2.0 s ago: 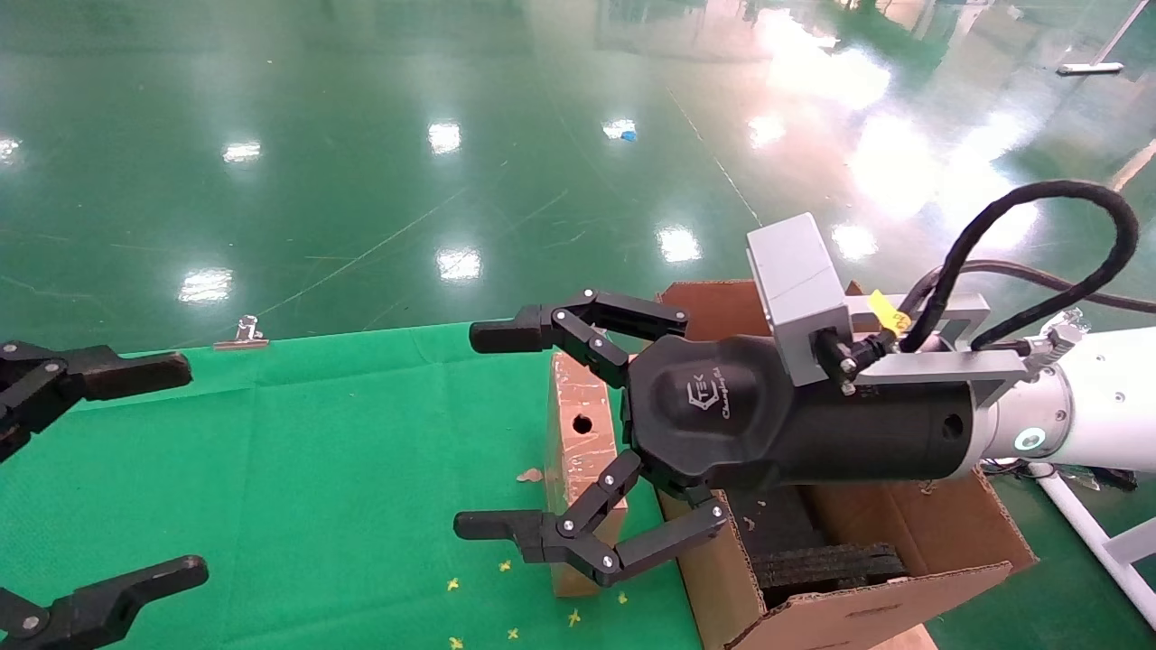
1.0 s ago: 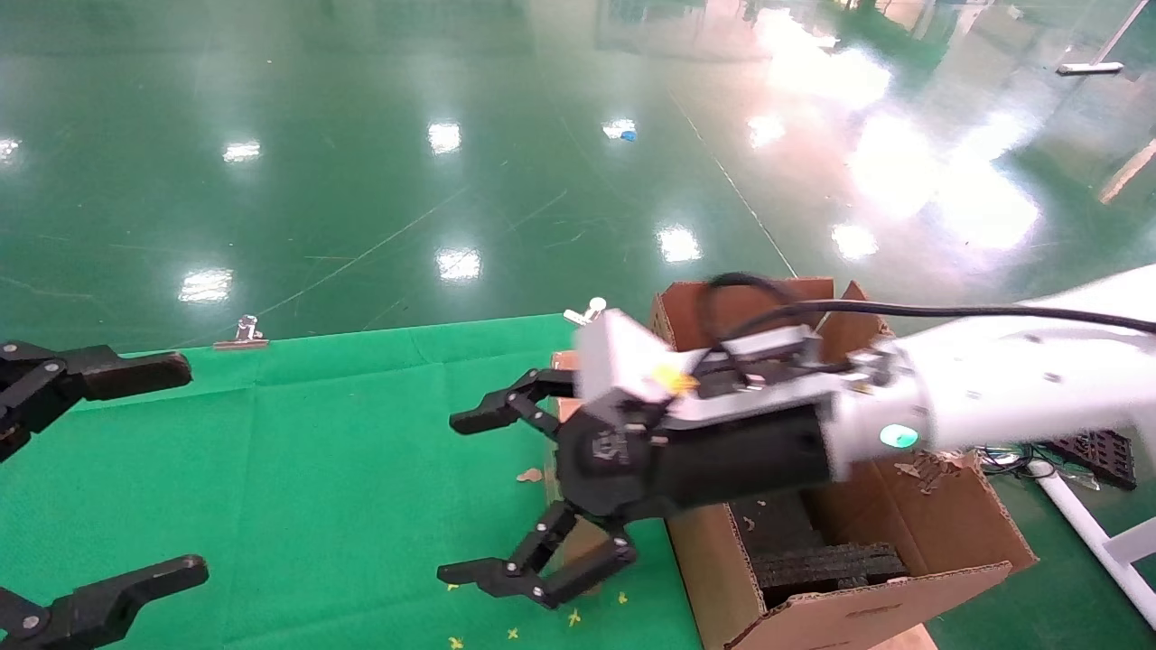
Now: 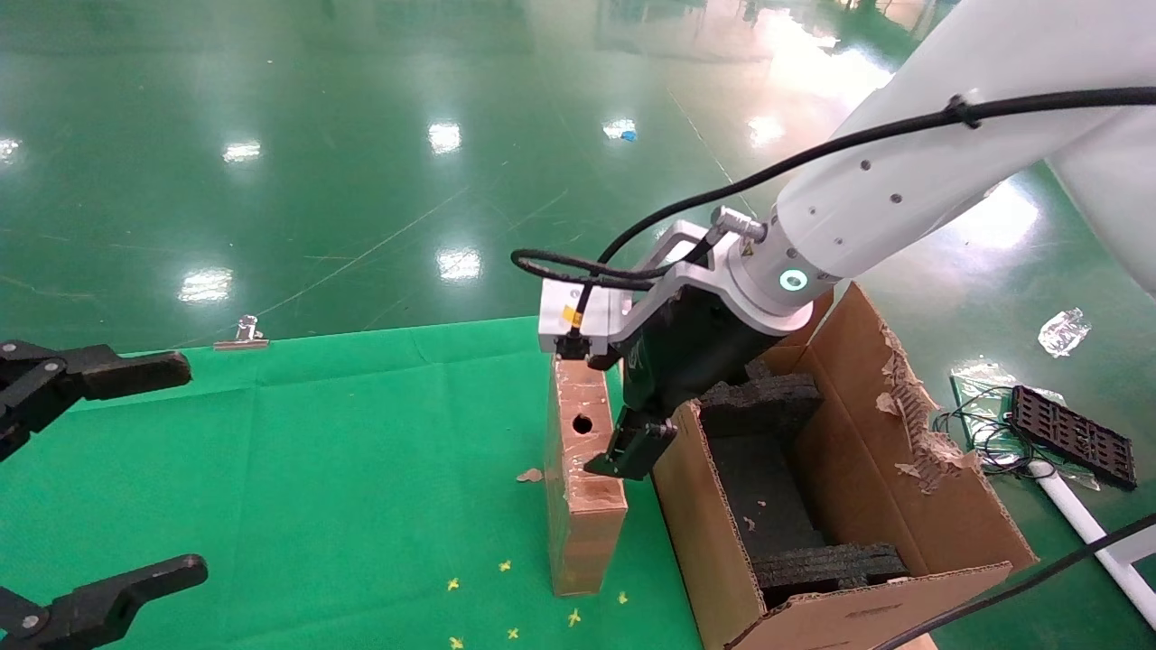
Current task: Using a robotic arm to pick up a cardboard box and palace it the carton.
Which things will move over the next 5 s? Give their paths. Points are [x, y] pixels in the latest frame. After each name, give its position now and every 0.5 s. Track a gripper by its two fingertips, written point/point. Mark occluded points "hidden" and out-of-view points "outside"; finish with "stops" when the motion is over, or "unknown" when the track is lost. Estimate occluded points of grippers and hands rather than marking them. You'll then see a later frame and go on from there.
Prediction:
small taped cardboard box: [583, 475] [583, 475] [583, 475] [584, 475] [587, 475] [600, 432] [639, 227] [823, 235] [887, 376] [880, 424] [865, 443]
robot's left gripper: outside/[41, 457] outside/[41, 457] outside/[41, 457] outside/[41, 457] outside/[45, 459] [74, 625]/[66, 473] [97, 573]/[92, 504] [101, 544]/[100, 528] [101, 541]/[100, 531] [100, 555]/[97, 518] [87, 600]/[80, 486]
robot's right gripper: [582, 475]/[583, 394] [587, 453]/[611, 385] [560, 441]/[619, 409] [552, 476]/[613, 446] [558, 481]/[614, 453] [569, 464]/[605, 445] [618, 279]/[632, 273] [809, 220]/[822, 217] [887, 365]/[901, 363] [888, 420]/[901, 418] [872, 449]/[884, 447]

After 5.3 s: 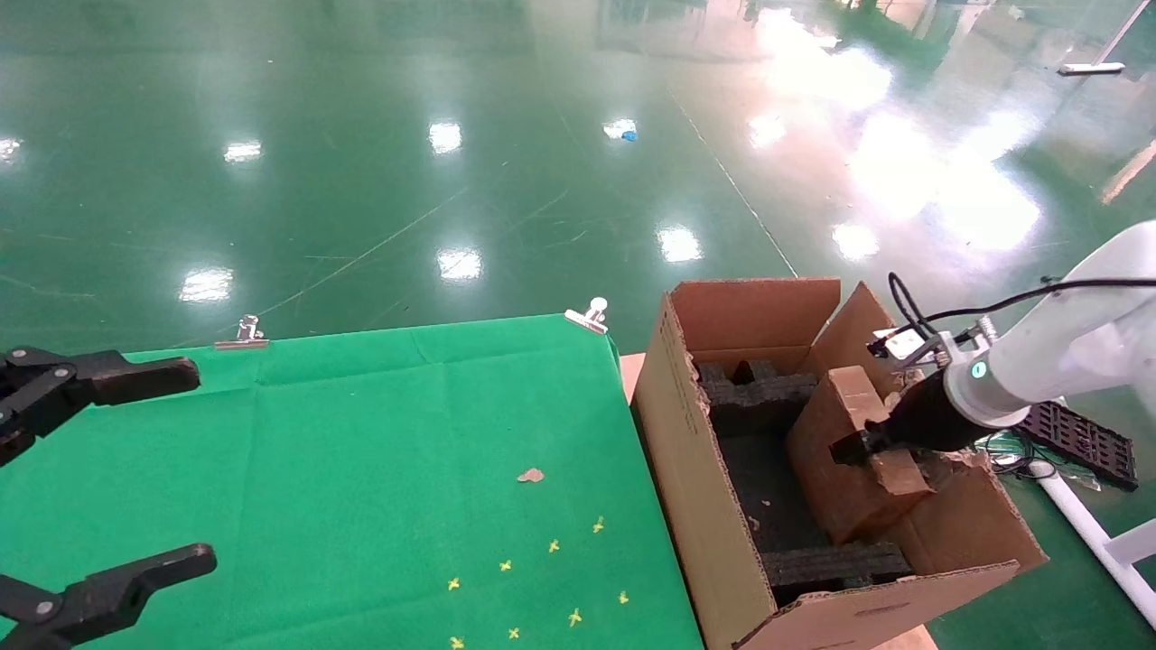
small taped cardboard box: [856, 455] [849, 446] [853, 451] [835, 477] [818, 502] stops
robot's left gripper: [71, 630]/[63, 470] outside/[43, 458] stops
robot's right gripper: [858, 450]/[869, 448] [849, 441]/[861, 439] [849, 444]/[871, 440] [831, 398]/[874, 389] [832, 263]/[890, 248] [789, 234]/[845, 217] [639, 308]/[679, 281] [535, 365]/[566, 319] [484, 425]/[504, 341] [481, 525]/[487, 379] [483, 537]/[487, 385]

